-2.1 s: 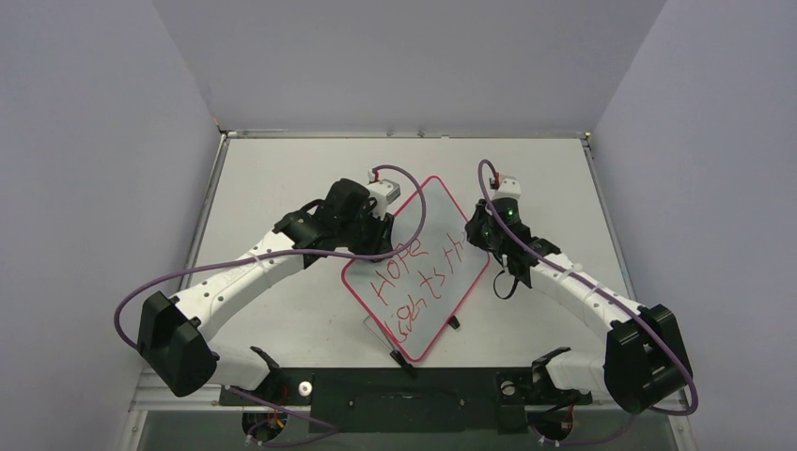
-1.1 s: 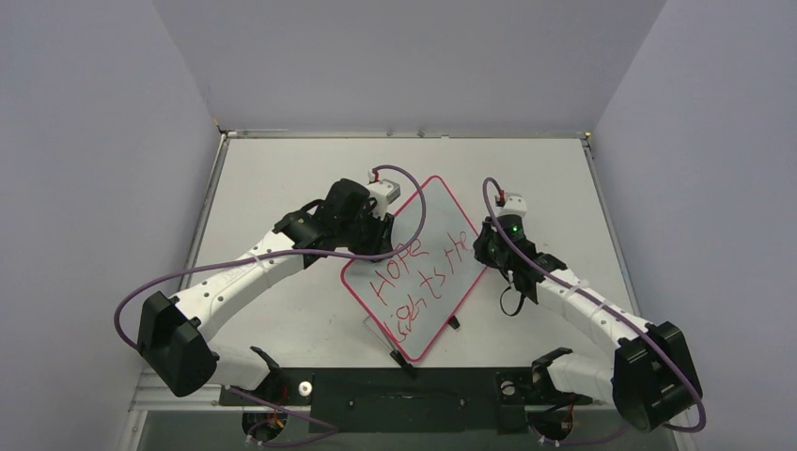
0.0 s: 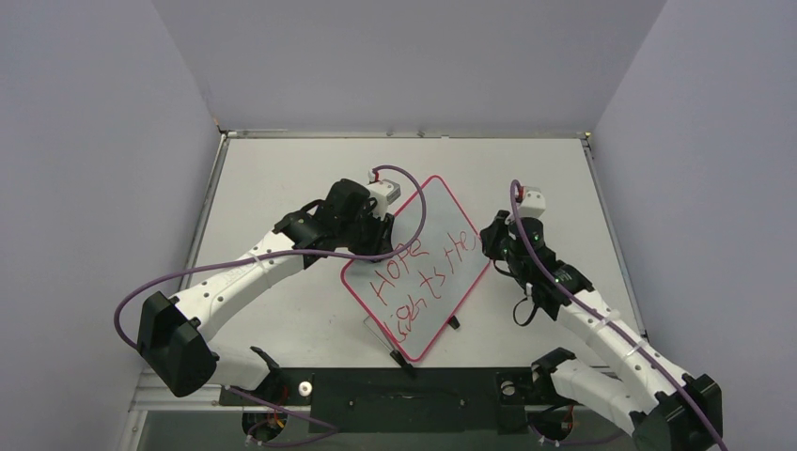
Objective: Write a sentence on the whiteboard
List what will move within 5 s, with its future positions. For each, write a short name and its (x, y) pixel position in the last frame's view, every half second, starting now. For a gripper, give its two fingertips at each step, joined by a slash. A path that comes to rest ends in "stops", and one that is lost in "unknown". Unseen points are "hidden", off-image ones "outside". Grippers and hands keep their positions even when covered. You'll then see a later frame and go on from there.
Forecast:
red marker pen: (492, 238) (479, 267) (468, 294) (458, 309) (450, 318) (445, 321) (441, 323) (441, 325) (443, 325) (443, 321) (445, 319)
robot's right gripper: (483, 232)/(487, 233) (460, 270)/(464, 269) (448, 296)/(451, 294) (437, 312)/(441, 310) (429, 323)/(432, 321) (425, 325)/(428, 323) (425, 325)/(429, 323) (425, 325)/(428, 324) (431, 327)/(435, 325) (432, 314)/(436, 312) (433, 314)/(437, 313)

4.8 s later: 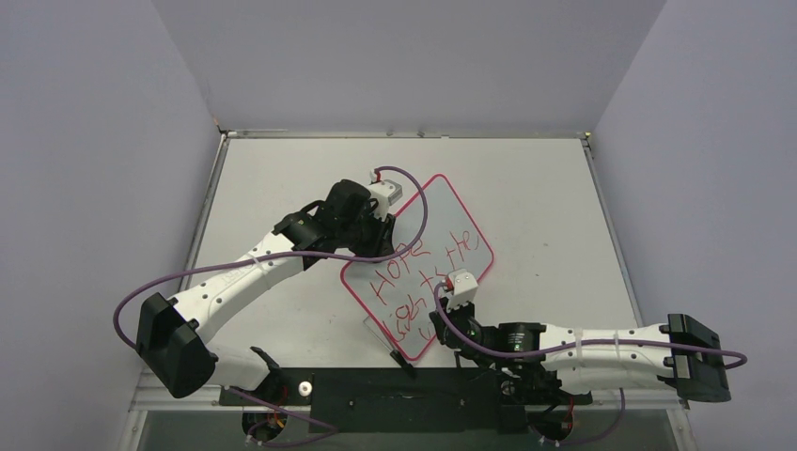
red marker pen: (443, 319) (447, 319) (449, 315) (453, 306) (457, 301) (456, 301) (453, 303) (453, 306) (455, 305) (454, 298) (450, 294)
robot's right gripper: (432, 313)/(436, 312) (436, 317)/(440, 315) (440, 314)/(444, 313) (444, 292)/(448, 292) (450, 290)/(454, 289) (445, 291)/(449, 290) (442, 295)/(446, 294) (445, 306)/(449, 305) (451, 299)/(455, 299) (445, 294)/(449, 293) (439, 288)/(443, 287)

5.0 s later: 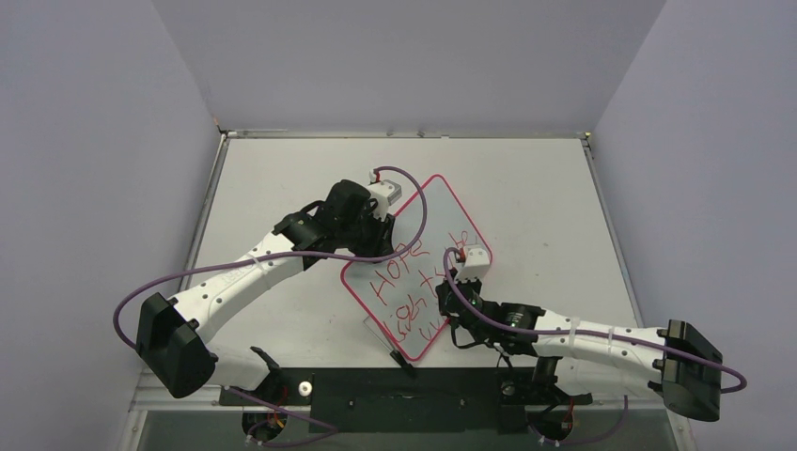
red marker pen: (450, 294) (455, 299) (460, 299) (463, 290) (462, 279) (460, 278) (464, 281) (468, 271) (465, 264) (470, 272) (471, 282)
robot's right gripper: (439, 288)/(443, 287) (451, 297)/(455, 296) (456, 293)/(460, 293) (456, 280)/(460, 280) (456, 268)/(460, 268) (451, 269)/(455, 269) (457, 274)/(461, 274) (461, 266)/(465, 266) (457, 257)/(461, 257) (462, 265)/(466, 266) (464, 276)/(468, 277)

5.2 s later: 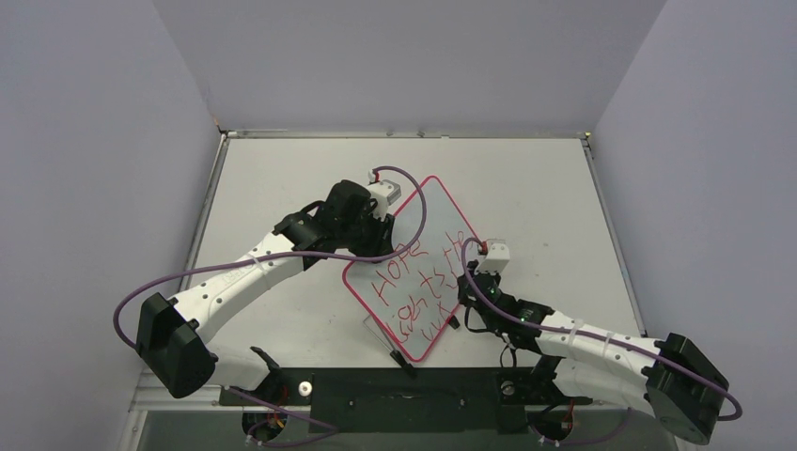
red-framed whiteboard: (417, 268) (418, 268) (411, 273) (389, 277) (381, 283) (373, 290) (365, 296) (359, 302) stops
red marker pen: (468, 284) (463, 277) (479, 257) (482, 259) (479, 259) (476, 259) (471, 270) (467, 282) (468, 279) (477, 268) (530, 242)
robot's left gripper: (380, 246)/(390, 252) (380, 246)/(390, 252) (375, 251)/(384, 257) (351, 258)/(361, 264) (341, 270)/(349, 274) (334, 281)/(342, 284) (320, 287)/(332, 291) (302, 295)/(321, 299) (288, 299)/(312, 301) (272, 256)/(300, 258) (320, 223)/(345, 227)
robot's right gripper: (459, 279)/(463, 279) (447, 272)/(451, 272) (465, 252)/(469, 253) (468, 255)/(472, 255) (467, 257)/(471, 257) (464, 260)/(468, 260) (457, 266)/(461, 266) (452, 282)/(456, 282) (452, 282)/(455, 282) (462, 265)/(466, 265) (528, 239)/(533, 240)

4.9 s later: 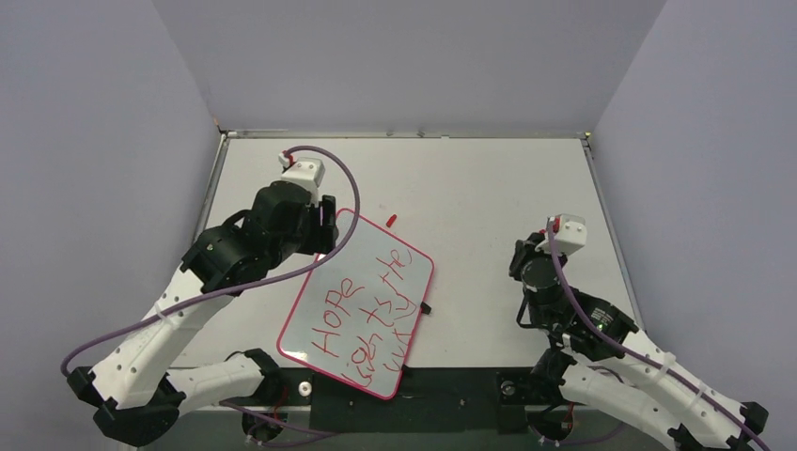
red-framed whiteboard: (359, 304) (359, 304) (359, 304) (359, 304) (358, 304) (358, 303) (357, 303) (361, 297) (367, 264) (373, 234) (381, 216)
red marker pen: (528, 248) (542, 200) (508, 183) (474, 243) (455, 277) (448, 293) (441, 308) (441, 296) (442, 259) (444, 220) (448, 181)
robot's left gripper: (310, 227)/(335, 231) (312, 221)/(336, 224) (312, 221)/(337, 228) (274, 223)/(302, 223) (278, 255)/(303, 253) (285, 257)/(308, 255) (302, 263)/(320, 260) (317, 261)/(323, 260) (321, 238)/(327, 238) (334, 197)/(339, 196) (347, 176)/(352, 175)
robot's right gripper: (519, 242)/(524, 243) (547, 195)/(552, 197) (493, 174)/(497, 175) (451, 240)/(455, 241) (438, 302)/(441, 302) (424, 308)/(427, 309) (420, 313)/(422, 315) (422, 297)/(424, 299) (420, 269)/(423, 270) (431, 219)/(433, 221) (434, 179)/(436, 181)

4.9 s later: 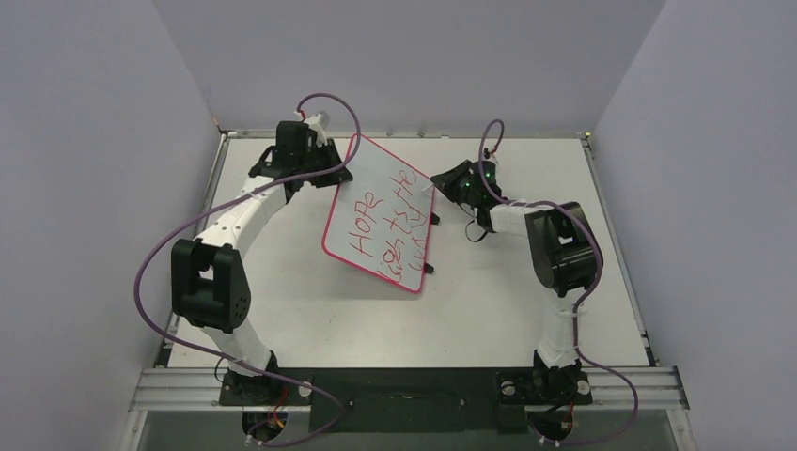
red-framed whiteboard: (381, 216) (382, 217) (386, 220) (423, 214) (448, 213) stops
red marker pen: (446, 181) (461, 183) (473, 178) (507, 182) (533, 176) (536, 177) stops
robot's left gripper: (347, 177)/(352, 176) (343, 184)/(347, 182) (345, 191)/(349, 189) (387, 181)/(391, 179) (418, 174)/(422, 173) (412, 189)/(425, 189) (356, 155)/(372, 156) (357, 194)/(370, 202) (381, 193)/(392, 202) (389, 205)/(398, 212) (392, 205)/(399, 210)
robot's right gripper: (433, 179)/(435, 182) (448, 183)/(450, 185) (461, 177)/(464, 180) (497, 179)/(499, 182) (527, 170)/(530, 173) (529, 171)/(531, 174) stops

